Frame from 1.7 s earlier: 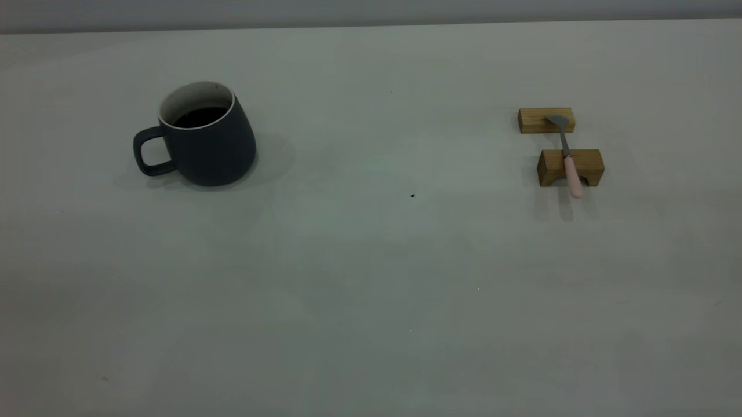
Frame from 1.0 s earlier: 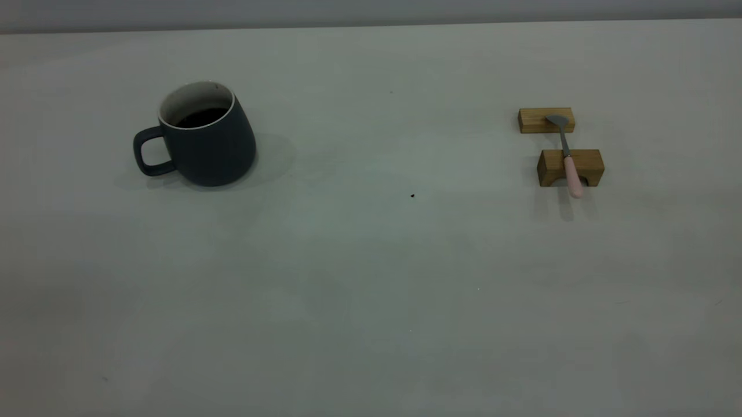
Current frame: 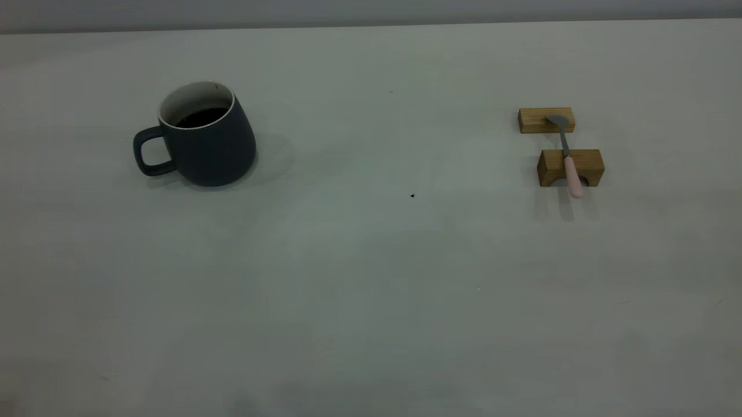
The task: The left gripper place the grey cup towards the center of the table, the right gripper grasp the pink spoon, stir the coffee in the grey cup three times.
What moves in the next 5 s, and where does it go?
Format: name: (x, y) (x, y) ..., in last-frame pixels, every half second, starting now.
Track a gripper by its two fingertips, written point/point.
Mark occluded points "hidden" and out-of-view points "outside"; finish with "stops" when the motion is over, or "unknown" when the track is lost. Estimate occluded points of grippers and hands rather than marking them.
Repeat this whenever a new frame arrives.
dark grey cup of coffee: (199, 134) (199, 134) (199, 134) (199, 134) (264, 134) (329, 134) (354, 134) stops
robot's left gripper: outside outside (25, 33)/(54, 64) (106, 93)/(111, 124) (207, 117)/(204, 148) (295, 112)/(296, 145) (299, 80)/(307, 111) outside outside outside outside

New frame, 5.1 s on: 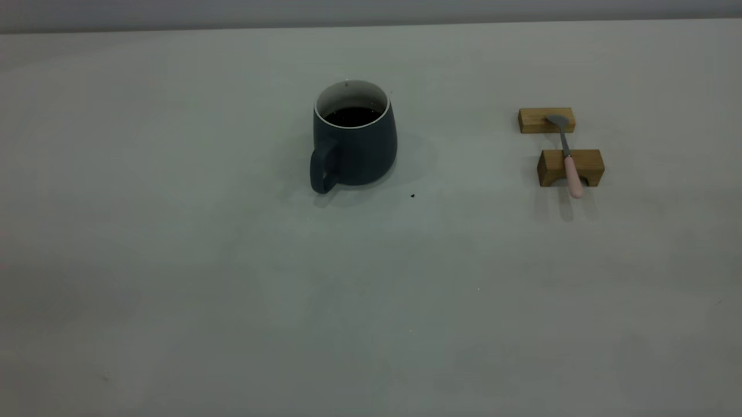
pink-handled spoon: (567, 156) (567, 156) (567, 156) (567, 156) (567, 156) (567, 156) (570, 159) (512, 130) (454, 102) (408, 63) (391, 32)
robot's right gripper: outside outside outside (672, 95)/(735, 98) (577, 139)/(629, 143) (560, 161)/(608, 165) (559, 196)/(606, 198) (578, 199)/(587, 200) (430, 110)/(439, 119) (349, 9)/(350, 22) outside

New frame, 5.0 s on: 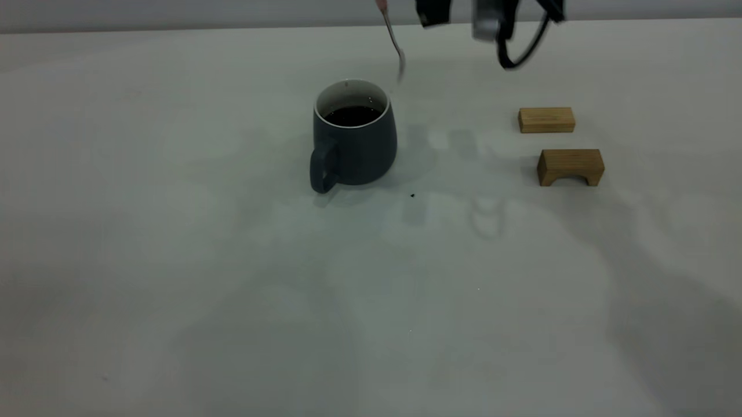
dark grey cup of coffee: (354, 134) (354, 134) (354, 134) (354, 134) (355, 133) (354, 130) (354, 130) (352, 131) (353, 121) stops
pink-handled spoon: (391, 32) (370, 89) (355, 122) (349, 120) (343, 117) (347, 102) (347, 115) (338, 109) (356, 92) (340, 97) (335, 99)
robot's right gripper: outside (299, 17)/(298, 26) (297, 69)/(296, 77) (316, 54)/(316, 63) (311, 62)/(311, 71) (307, 51)/(306, 61) (310, 64)/(310, 73) (292, 53)/(292, 63) (316, 39)/(316, 49) (307, 53)/(306, 62) (291, 44)/(290, 52)

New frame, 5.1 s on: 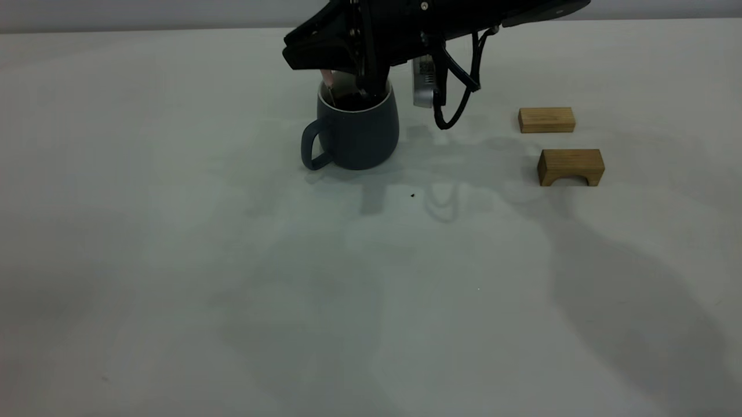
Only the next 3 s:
pink-handled spoon: (335, 100) (347, 111) (358, 122) stops
robot's right gripper: (292, 48)/(291, 58) (301, 49)/(316, 97) (396, 30)/(442, 39) outside outside outside outside

